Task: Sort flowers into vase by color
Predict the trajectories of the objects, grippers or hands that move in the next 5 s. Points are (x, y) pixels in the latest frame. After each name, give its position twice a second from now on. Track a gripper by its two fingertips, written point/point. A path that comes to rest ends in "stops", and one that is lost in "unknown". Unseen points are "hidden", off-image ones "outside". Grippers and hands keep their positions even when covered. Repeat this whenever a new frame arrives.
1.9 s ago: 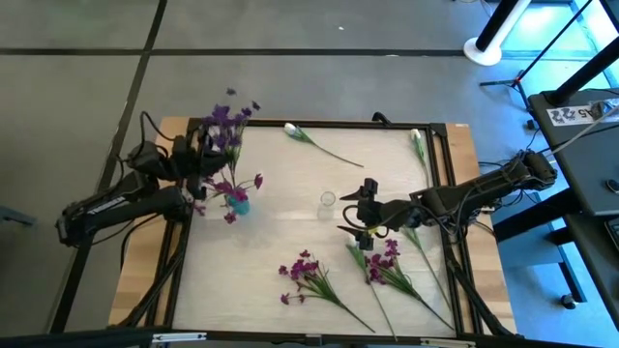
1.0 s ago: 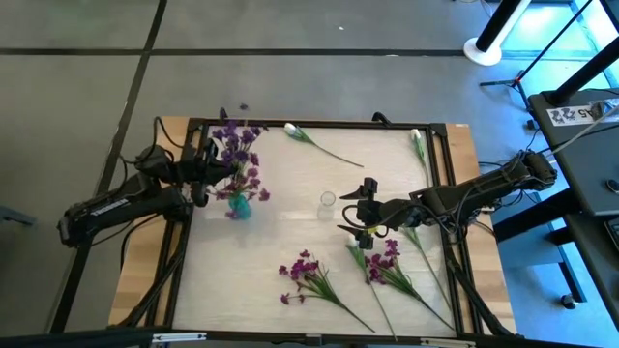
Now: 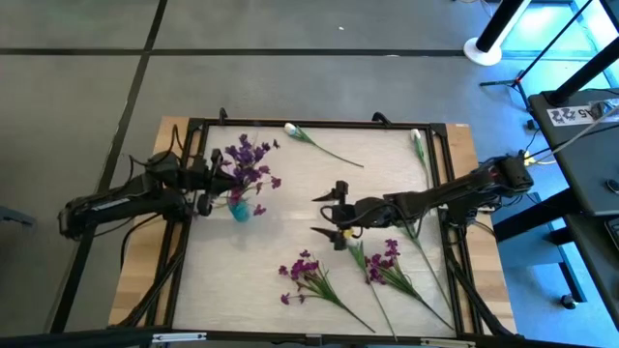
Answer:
robot's left gripper: (242, 183)/(242, 183) (245, 185)/(245, 185) (245, 183)/(245, 183) (248, 183)/(247, 187) (244, 177)/(244, 184) (238, 170)/(238, 177) (235, 163)/(234, 170) (229, 151)/(229, 157) (237, 148)/(238, 156) (244, 157)/(245, 167) (248, 170)/(248, 175)

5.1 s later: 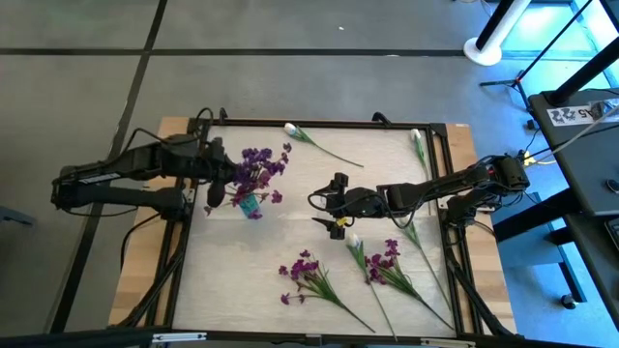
teal glass vase: (249, 204) (248, 207) (248, 210) (249, 211) (249, 214) (249, 216) (250, 217) (251, 217) (255, 216) stops
robot's left gripper: (249, 173)/(249, 175) (248, 180)/(248, 180) (246, 183)/(246, 184) (238, 182)/(239, 188) (238, 191)/(238, 197) (232, 181)/(233, 187) (236, 191)/(236, 201) (246, 197)/(247, 206) (248, 203)/(249, 204) stops

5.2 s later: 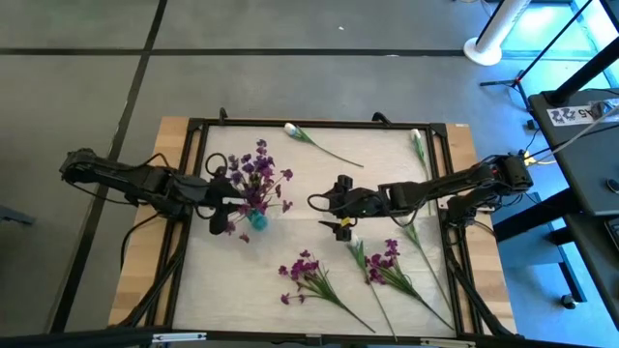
dark purple flower bunch: (251, 175) (251, 175) (251, 175) (251, 175) (251, 175) (251, 175) (251, 174) (247, 169) (248, 160) (265, 155) (271, 155)
magenta flower bunch: (256, 197) (256, 197) (256, 197) (256, 197) (256, 197) (256, 197) (256, 196) (256, 189) (258, 177) (270, 162) (277, 158)
teal glass vase: (257, 217) (257, 217) (257, 217) (257, 217) (257, 217) (257, 217) (257, 217) (257, 216) (259, 212) (263, 207) (266, 204)
robot's left gripper: (249, 198)/(249, 207) (245, 192)/(245, 201) (231, 187)/(230, 196) (217, 209)/(211, 218) (211, 245)/(204, 253) (239, 248)/(237, 256) (263, 219)/(264, 226) (262, 210)/(265, 218) (262, 203)/(265, 209) (262, 203)/(265, 210) (268, 191)/(272, 197)
robot's right gripper: (319, 221)/(321, 197) (314, 224)/(314, 198) (311, 237)/(308, 210) (320, 276)/(320, 248) (334, 311)/(335, 283) (329, 300)/(331, 272) (321, 285)/(325, 258) (319, 281)/(322, 255) (323, 285)/(326, 259) (329, 295)/(333, 271) (328, 292)/(333, 268)

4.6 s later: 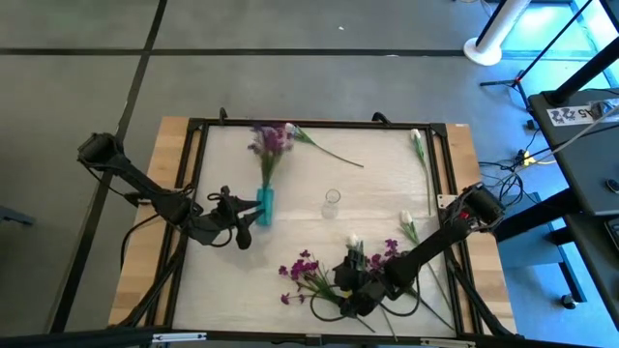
dark purple flower bunch: (269, 155) (272, 155) (272, 155) (275, 150) (279, 146) (281, 147) (283, 149) (283, 148) (283, 147) (295, 140) (295, 135)
magenta flower bunch: (273, 159) (278, 158) (278, 158) (282, 154) (285, 151) (288, 153) (291, 155) (290, 155) (289, 154) (301, 148) (303, 152)
teal glass vase: (264, 206) (266, 204) (265, 204) (268, 199) (271, 194) (270, 195) (268, 198) (268, 197) (267, 197) (279, 192) (282, 196)
white tulip: (315, 144) (315, 144) (315, 144) (319, 141) (322, 137) (324, 137) (325, 137) (327, 137) stops
robot's left gripper: (262, 204)/(265, 210) (268, 185)/(273, 190) (258, 191)/(268, 198) (256, 198)/(267, 203) (264, 191)/(275, 194) (267, 197)/(278, 201) (267, 198)/(278, 202) (264, 190)/(282, 196) (265, 187)/(282, 192) (276, 183)/(288, 189) (281, 180)/(294, 188)
robot's right gripper: (329, 295)/(333, 271) (330, 290)/(335, 266) (345, 276)/(347, 252) (353, 277)/(350, 253) (361, 278)/(355, 255) (361, 280)/(355, 256) (360, 280)/(355, 257) (360, 281)/(355, 257) (359, 280)/(355, 257) (364, 266)/(361, 242) (353, 259)/(354, 234)

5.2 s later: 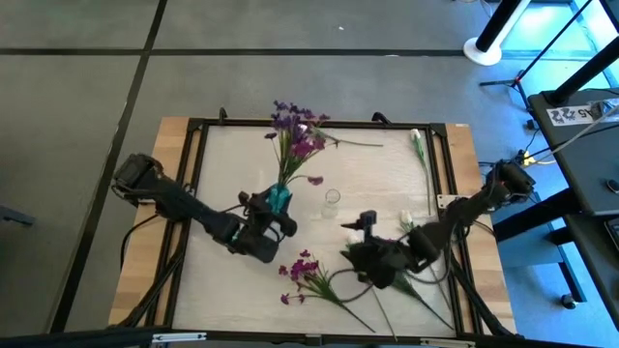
dark purple flower bunch: (289, 134) (297, 137) (305, 140) (297, 144) (266, 151) (264, 146) (268, 142) (271, 139) (273, 136) (279, 130) (277, 128)
magenta flower bunch: (298, 157) (296, 164) (293, 171) (282, 178) (256, 183) (259, 179) (265, 178) (271, 177) (272, 175) (273, 169) (275, 159)
teal glass vase: (278, 201) (285, 203) (292, 204) (296, 204) (294, 200) (294, 201) (294, 199) (294, 198) (294, 195) (292, 191) (281, 185)
robot's left gripper: (277, 184)/(291, 192) (287, 182)/(294, 199) (297, 187)/(297, 206) (306, 188)/(306, 210) (291, 182)/(293, 203) (294, 186)/(295, 207) (294, 183)/(296, 206) (294, 182)/(296, 206) (293, 181)/(295, 203) (295, 180)/(296, 198) (282, 171)/(287, 187)
robot's right gripper: (340, 250)/(341, 225) (309, 253)/(311, 223) (297, 224)/(301, 196) (292, 217)/(294, 198) (294, 217)/(297, 200) (293, 216)/(295, 199) (291, 214)/(293, 196) (290, 213)/(293, 194) stops

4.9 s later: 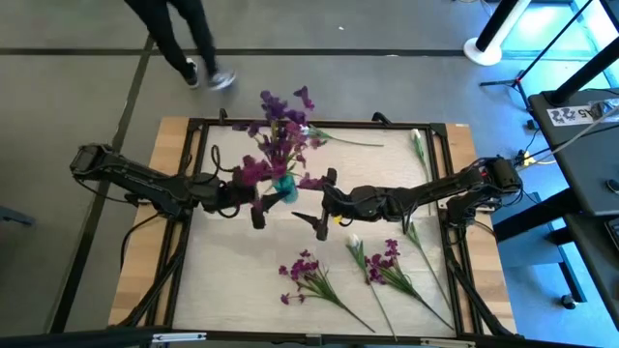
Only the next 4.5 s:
dark purple flower bunch: (280, 130) (263, 120) (231, 114) (215, 111) (225, 114) (239, 115) (240, 120) (243, 122) (248, 126) (251, 129)
magenta flower bunch: (278, 162) (264, 144) (240, 133) (226, 125) (239, 127) (251, 130) (255, 138) (258, 140) (264, 143) (269, 144)
teal glass vase: (285, 188) (264, 176) (249, 168) (242, 162) (249, 164) (253, 165) (256, 170) (259, 171) (264, 171) (267, 172)
robot's left gripper: (286, 173)/(290, 190) (263, 167)/(271, 178) (245, 158)/(255, 165) (237, 155)/(249, 158) (243, 157)/(255, 160) (248, 157)/(263, 161) (249, 157)/(266, 162) (258, 161)/(273, 168) (263, 166)/(279, 176) (261, 167)/(277, 179)
robot's right gripper: (292, 215)/(297, 190) (295, 224)/(300, 201) (294, 225)/(300, 202) (293, 225)/(300, 202) (293, 225)/(300, 202) (293, 223)/(300, 200) (294, 220)/(301, 198) (294, 221)/(301, 199) (296, 223)/(302, 200) (300, 226)/(305, 204)

